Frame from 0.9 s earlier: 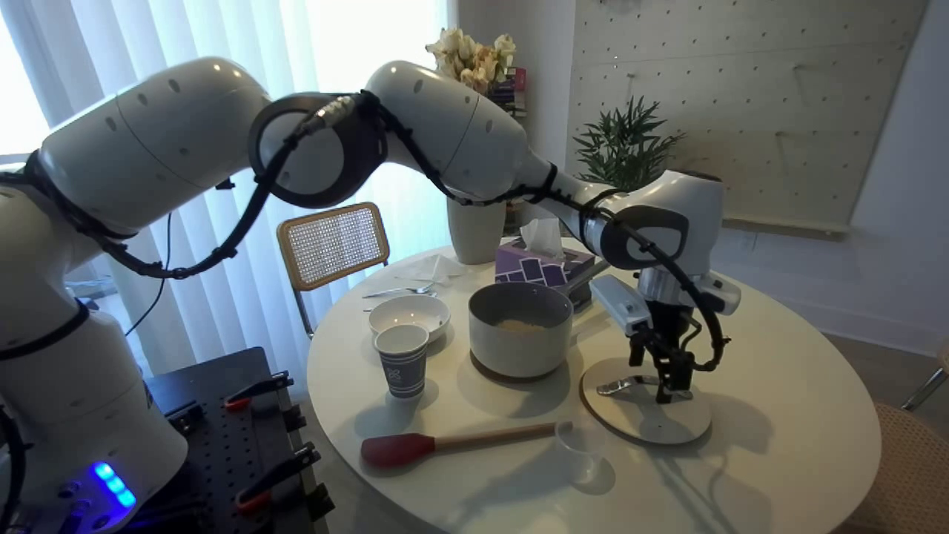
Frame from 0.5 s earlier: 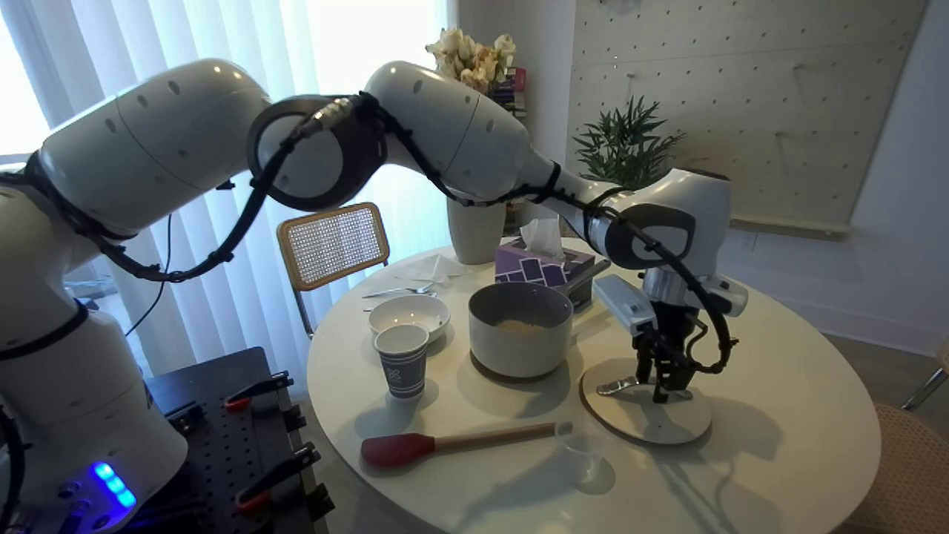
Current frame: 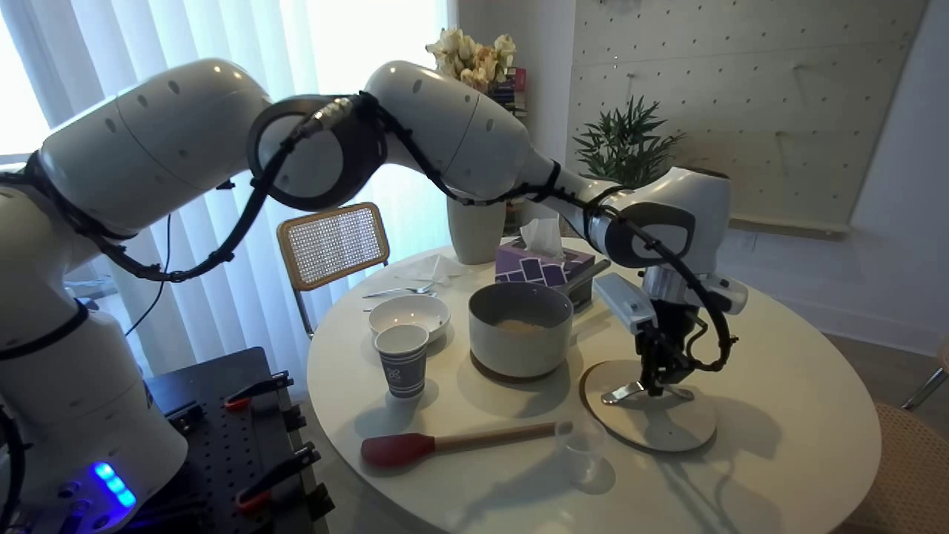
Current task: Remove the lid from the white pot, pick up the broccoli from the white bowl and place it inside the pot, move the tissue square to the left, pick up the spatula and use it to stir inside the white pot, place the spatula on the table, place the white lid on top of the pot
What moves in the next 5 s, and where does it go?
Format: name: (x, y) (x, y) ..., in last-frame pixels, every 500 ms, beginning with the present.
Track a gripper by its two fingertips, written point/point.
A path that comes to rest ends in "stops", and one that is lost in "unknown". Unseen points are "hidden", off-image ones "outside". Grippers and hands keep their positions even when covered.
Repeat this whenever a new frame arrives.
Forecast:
white pot lid with metal handle: (651, 405) (652, 401) (656, 373) (654, 342) (630, 303) (597, 283) (567, 283) (538, 283) (522, 288) (521, 296) (520, 298)
gripper: (654, 394)/(647, 385) (656, 391)/(649, 382) (667, 362)/(660, 354) (658, 330)/(651, 322) (637, 289)/(629, 283) (601, 270)/(594, 265) (563, 267)/(556, 263) (535, 272)/(529, 267) (530, 276)/(524, 272) (527, 286)/(521, 281) (524, 289)/(518, 284)

